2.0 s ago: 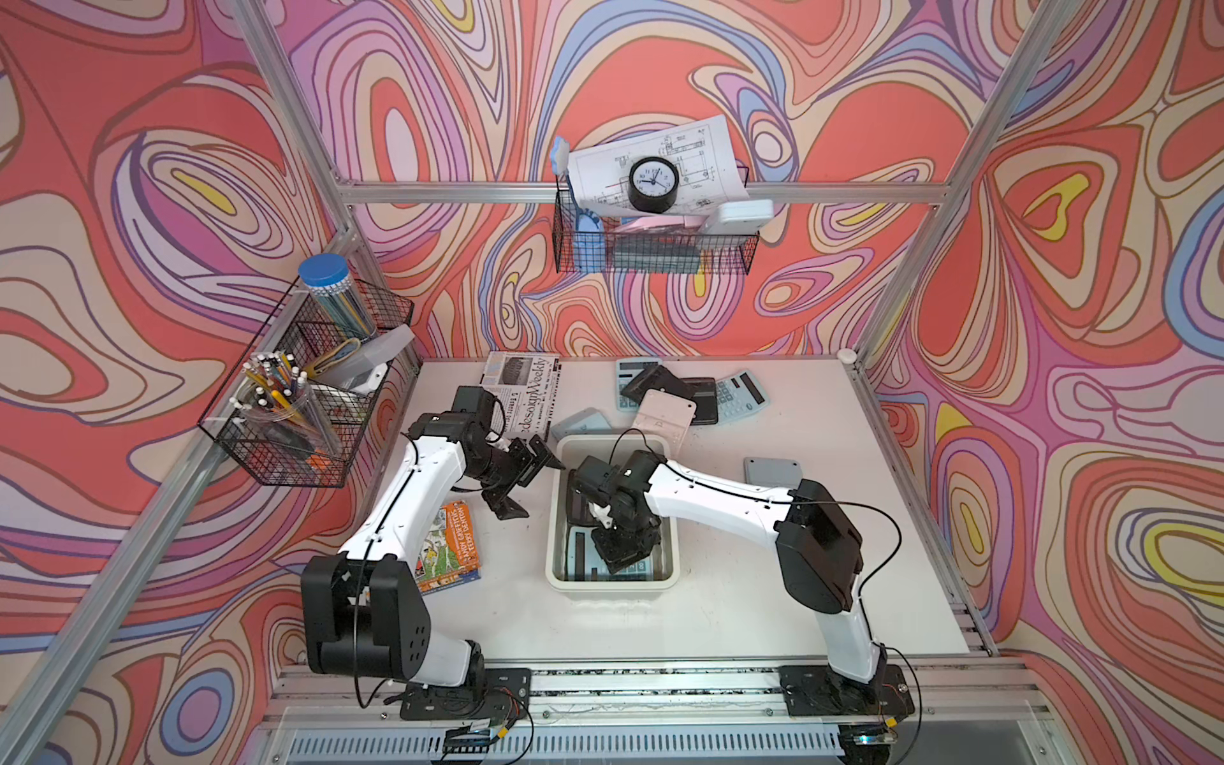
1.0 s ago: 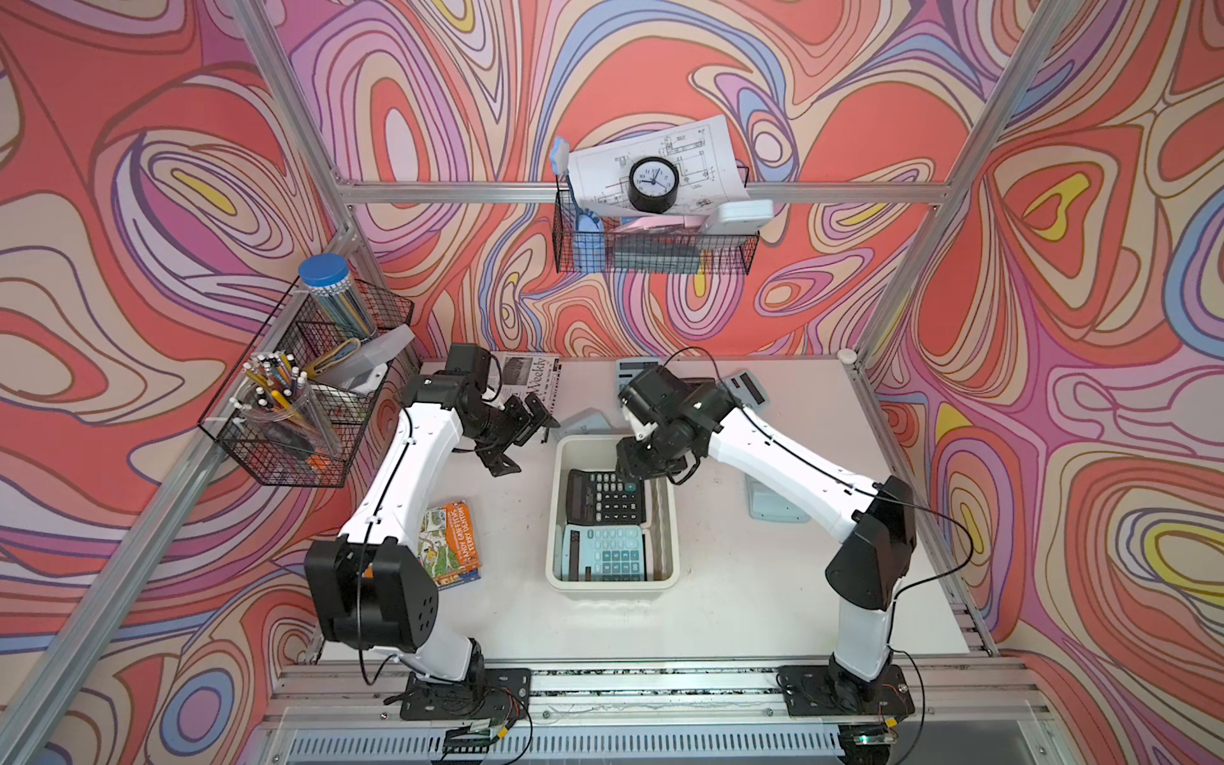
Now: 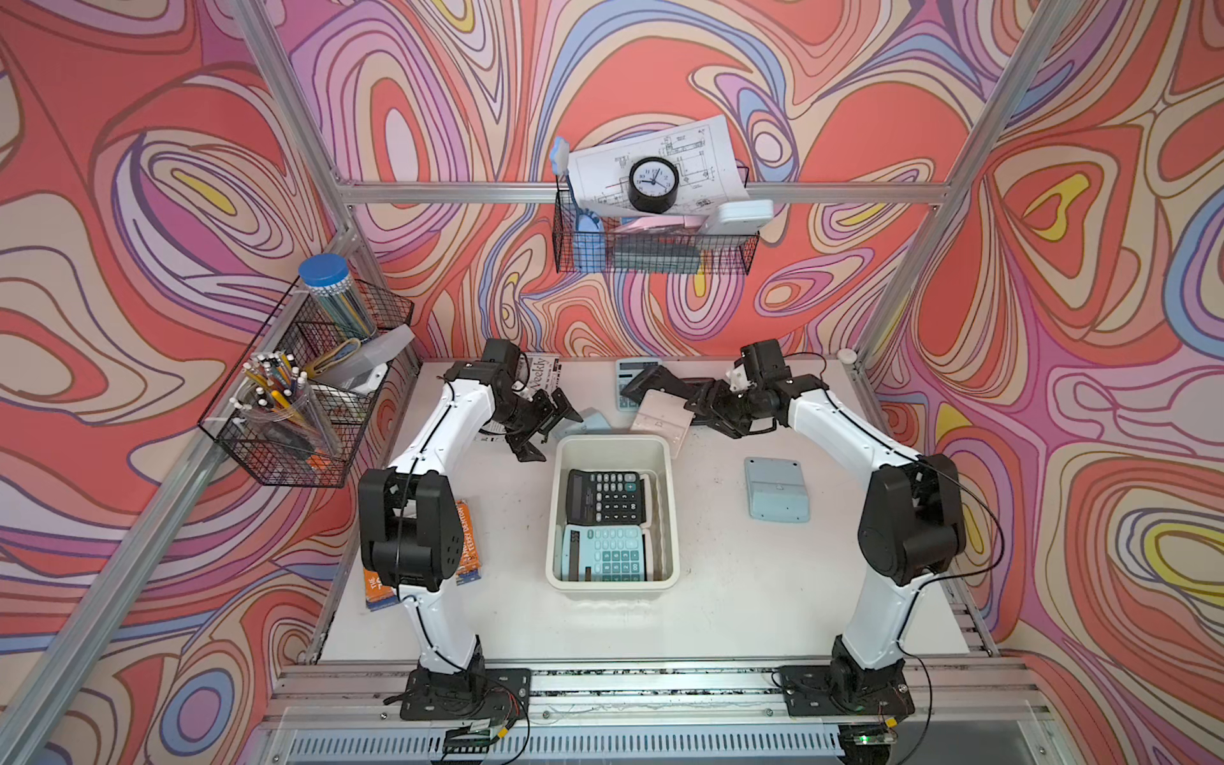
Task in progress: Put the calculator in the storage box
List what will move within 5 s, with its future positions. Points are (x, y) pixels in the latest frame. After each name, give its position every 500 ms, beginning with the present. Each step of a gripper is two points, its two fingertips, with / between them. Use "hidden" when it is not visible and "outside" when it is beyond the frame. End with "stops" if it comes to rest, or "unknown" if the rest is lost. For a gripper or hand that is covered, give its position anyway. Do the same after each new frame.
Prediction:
pink calculator: (662, 419) (662, 419) (659, 418) (656, 416) (654, 414) (662, 411) (659, 398) (634, 391) (614, 393) stops
left gripper: (543, 459)/(581, 419) (551, 467)/(592, 429) (552, 474)/(595, 438) (551, 476)/(595, 439) (550, 467)/(593, 430) (547, 441)/(587, 399) (555, 425)/(590, 375) (582, 418)/(607, 362) (596, 418)/(618, 361) (598, 410)/(613, 366) (593, 397)/(604, 371)
right gripper: (685, 415)/(692, 394) (685, 430)/(676, 408) (682, 440)/(668, 418) (679, 441)/(664, 423) (676, 432)/(664, 419) (682, 411)/(675, 401) (671, 398)/(667, 390) (647, 402)/(643, 393) (629, 411)/(625, 402) (628, 414)/(623, 397) (633, 414)/(626, 388)

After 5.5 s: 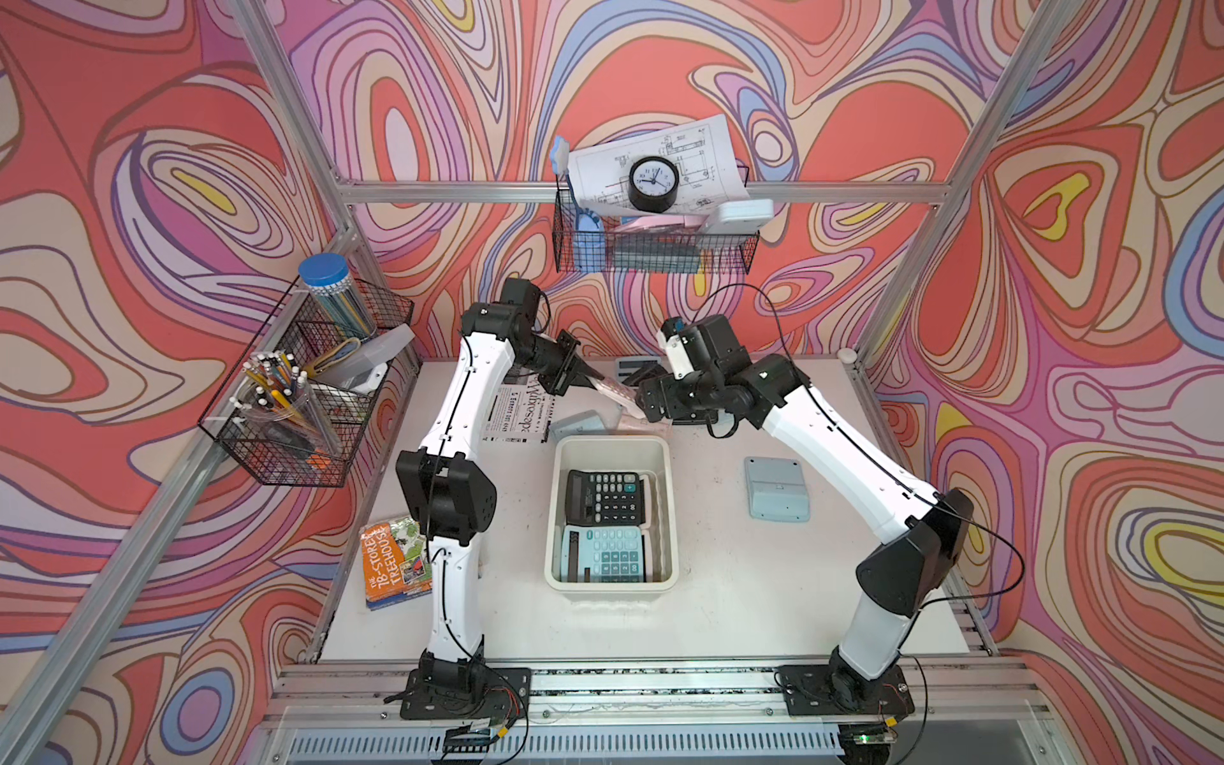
pink calculator: (618, 396) (624, 407) (631, 400) (636, 398) (637, 398) (638, 407) (634, 432) (623, 463) (614, 479) (610, 487) (611, 492)
left gripper: (589, 384)/(595, 375) (591, 399)/(598, 391) (600, 394)/(608, 386) (604, 392)/(612, 384) (604, 392)/(612, 384) (599, 408)/(615, 378) (566, 424)/(591, 381) (531, 451)/(566, 405) (519, 474)/(558, 428) (516, 484)/(557, 438) (519, 485)/(558, 439)
right gripper: (637, 415)/(629, 379) (670, 418)/(659, 384) (671, 420)/(656, 389) (671, 416)/(659, 389) (667, 402)/(662, 388) (669, 406)/(664, 396) (668, 422)/(664, 415) (654, 446)/(651, 437) (638, 463)/(636, 453) stops

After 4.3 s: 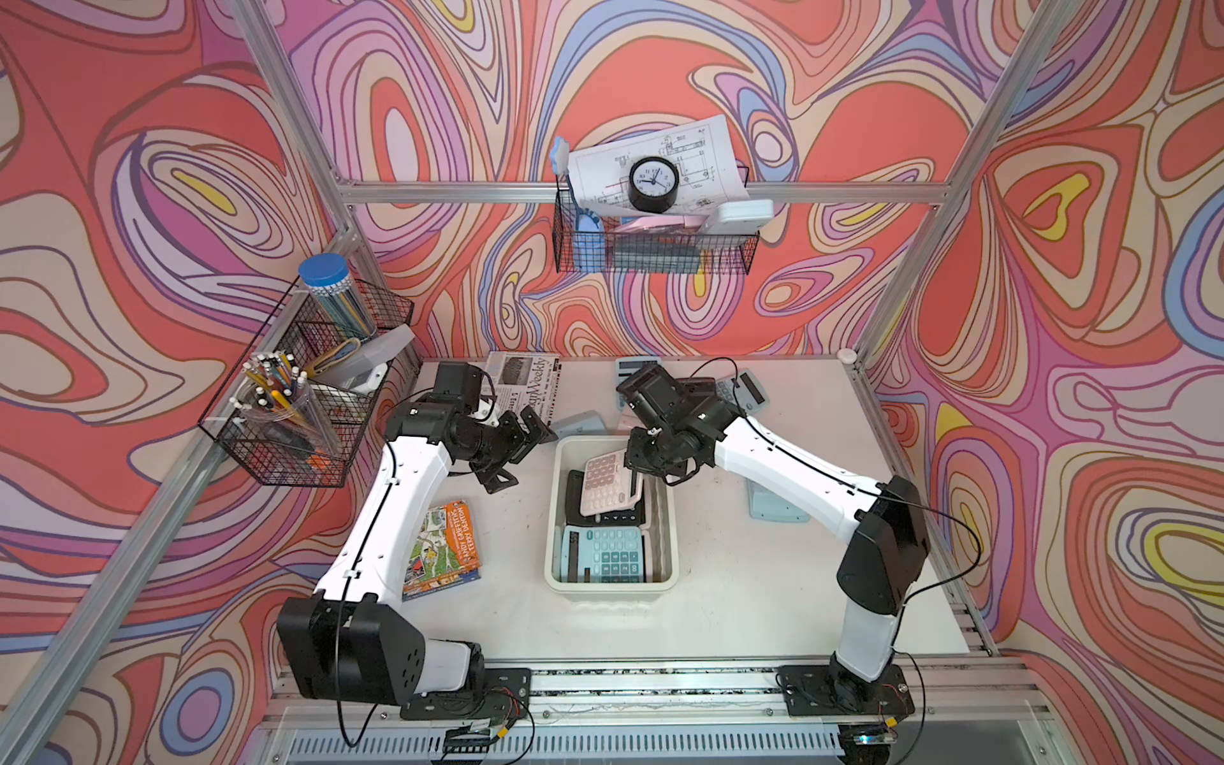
light blue calculator: (777, 490) (777, 490) (777, 490) (777, 490) (777, 490) (777, 490) (777, 490) (777, 490) (770, 487) (754, 479) (736, 465)
left gripper: (516, 484)/(557, 438) (516, 484)/(557, 438) (523, 486)/(561, 440) (529, 489)/(566, 443) (533, 476)/(569, 431) (537, 453)/(571, 410) (567, 429)/(600, 387) (628, 412)/(661, 375) (662, 417)/(697, 384) (652, 416)/(689, 383) (635, 414)/(674, 381)
right gripper: (631, 470)/(629, 461) (629, 476)/(627, 467) (645, 458)/(640, 444) (661, 440)/(653, 422) (695, 431)/(683, 407) (747, 434)/(728, 404) (809, 462)/(779, 432) (829, 494)/(801, 461) (806, 505)/(784, 474) (779, 499)/(766, 469) (759, 486)/(749, 459)

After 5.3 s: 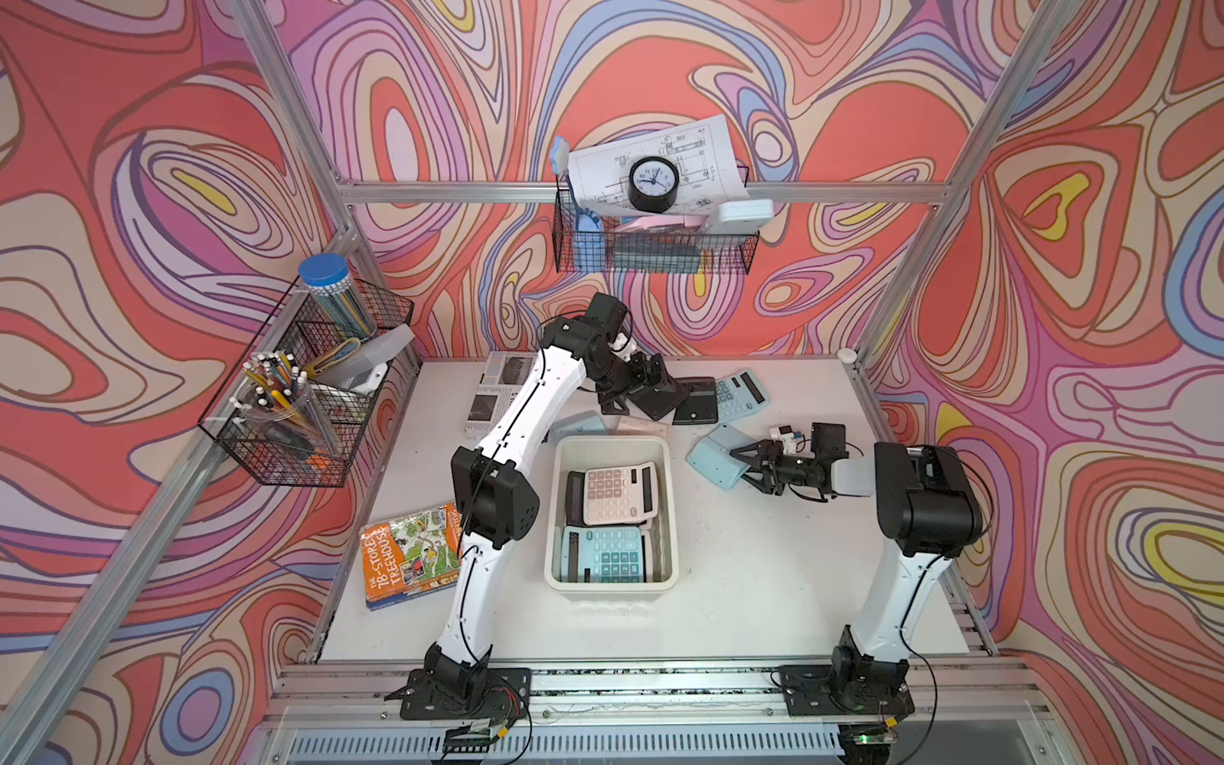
light blue calculator: (723, 457) (724, 430) (728, 402) (717, 377) (650, 369) (627, 382) (622, 384) (612, 392) stops
left gripper: (627, 413)/(667, 381) (614, 407)/(654, 371) (600, 400)/(638, 359) (592, 395)/(627, 349) (604, 398)/(633, 344) (600, 398)/(625, 344) (600, 398)/(622, 350) (593, 400)/(610, 361) (593, 404)/(610, 370) (587, 388)/(596, 377) (588, 386)/(595, 376)
right gripper: (744, 474)/(731, 451) (738, 444)/(727, 426) (734, 411)/(726, 398) (718, 384)/(712, 375) (654, 384)/(650, 375) (627, 394)/(624, 384) (625, 398)/(622, 388) (619, 413)/(615, 404) (612, 419)/(608, 410) (609, 425)/(606, 410) (604, 426)/(616, 405)

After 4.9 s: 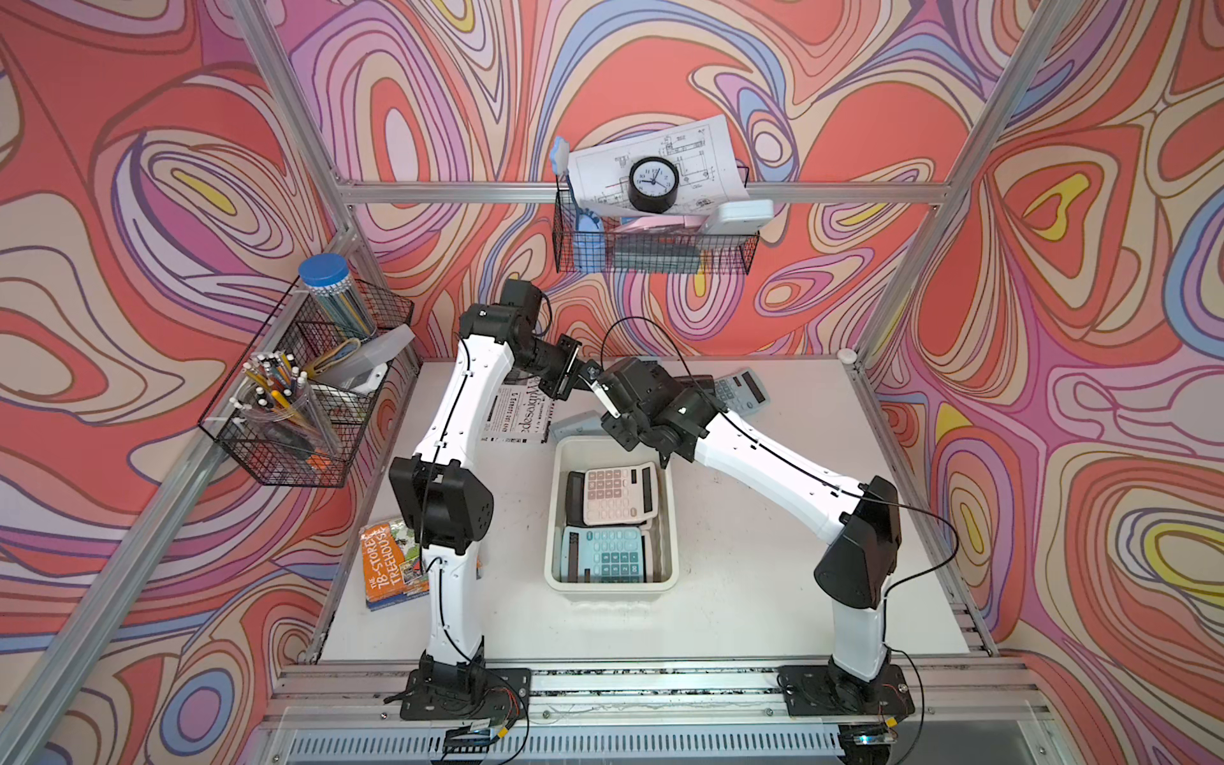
light blue calculator: (604, 394) (608, 390) (624, 390) (633, 387) (641, 387) (639, 396) (631, 425) (622, 453) (616, 486) (619, 534) (619, 546)
left gripper: (587, 386)/(595, 377) (589, 384)/(597, 375) (587, 382)/(595, 375) (598, 382)/(606, 375) (606, 383)/(614, 377) (601, 388)/(611, 379) (576, 405)/(593, 382) (550, 422)/(576, 384) (529, 440)/(562, 390) (528, 457)/(561, 408) (527, 466)/(560, 416)
right gripper: (604, 426)/(614, 405) (600, 425)/(624, 402) (713, 400)/(700, 367) (689, 406)/(681, 370) (678, 405)/(670, 367) (673, 406)/(666, 381) (663, 429)/(657, 409) (653, 452)/(648, 438) (643, 479)/(640, 470) (638, 525)/(636, 513) (638, 541)/(635, 529)

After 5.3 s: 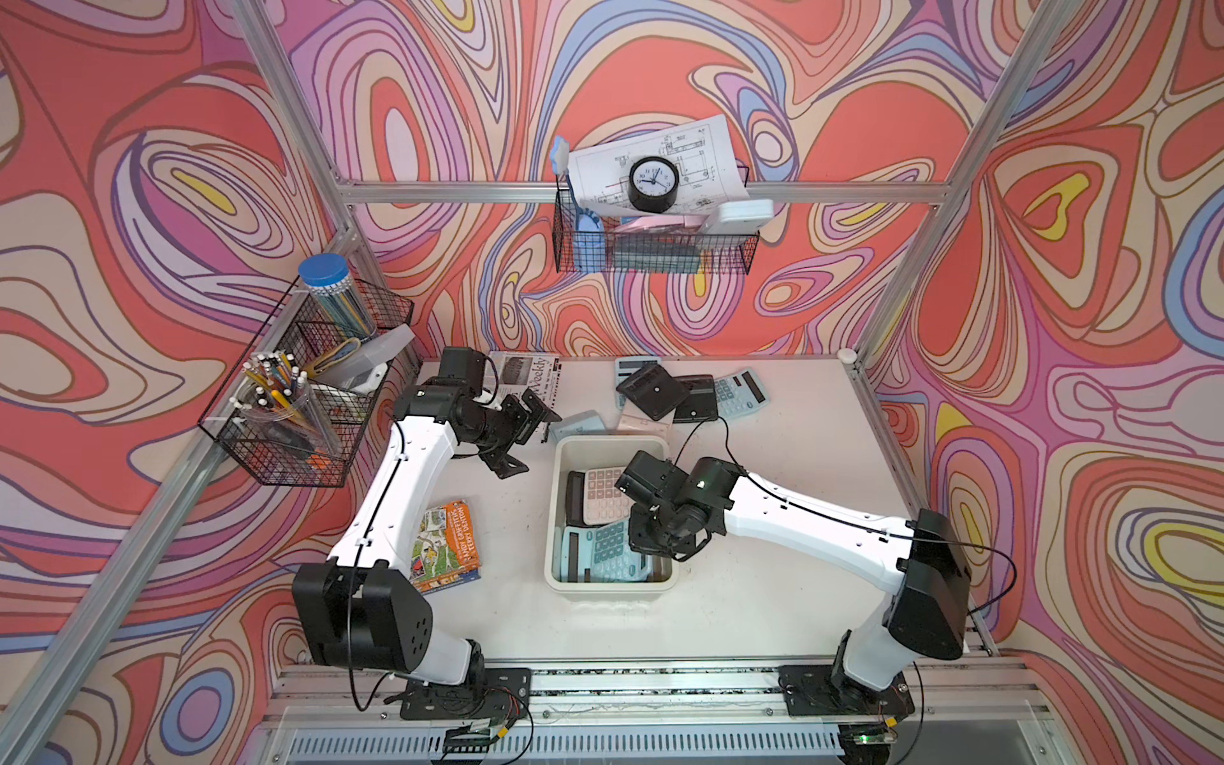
pink calculator: (618, 493) (618, 493) (618, 493) (620, 493) (633, 492) (664, 488) (676, 484) stops
light blue calculator: (618, 549) (618, 551) (618, 553) (620, 552) (631, 551) (662, 545) (678, 540) (688, 537) stops
white storage box: (612, 514) (612, 514) (612, 514) (615, 514) (629, 513) (660, 509) (677, 506) (687, 505) stops
light blue calculator: (583, 442) (583, 442) (583, 442) (583, 442) (583, 442) (583, 442) (583, 442) (583, 442) (592, 441) (613, 442) (625, 446)
black calculator: (606, 497) (606, 497) (606, 497) (608, 497) (620, 495) (650, 492) (662, 488) stops
light blue calculator: (604, 553) (604, 553) (604, 553) (607, 552) (618, 551) (648, 545) (665, 541) (675, 539) stops
left gripper: (526, 470)/(560, 419) (524, 473)/(558, 421) (518, 478)/(551, 427) (525, 500)/(564, 453) (541, 488)/(581, 444) (539, 478)/(581, 434) (539, 463)/(578, 425) (543, 453)/(578, 420) (561, 446)/(590, 416) (587, 437)/(610, 409) (599, 442)/(622, 415)
right gripper: (639, 547)/(635, 534) (644, 542)/(638, 521) (652, 520)/(645, 493) (671, 492)/(663, 473) (679, 491)/(671, 474) (708, 486)/(700, 468) (702, 452)/(693, 431) (696, 425)/(687, 402) (692, 415)/(685, 392) stops

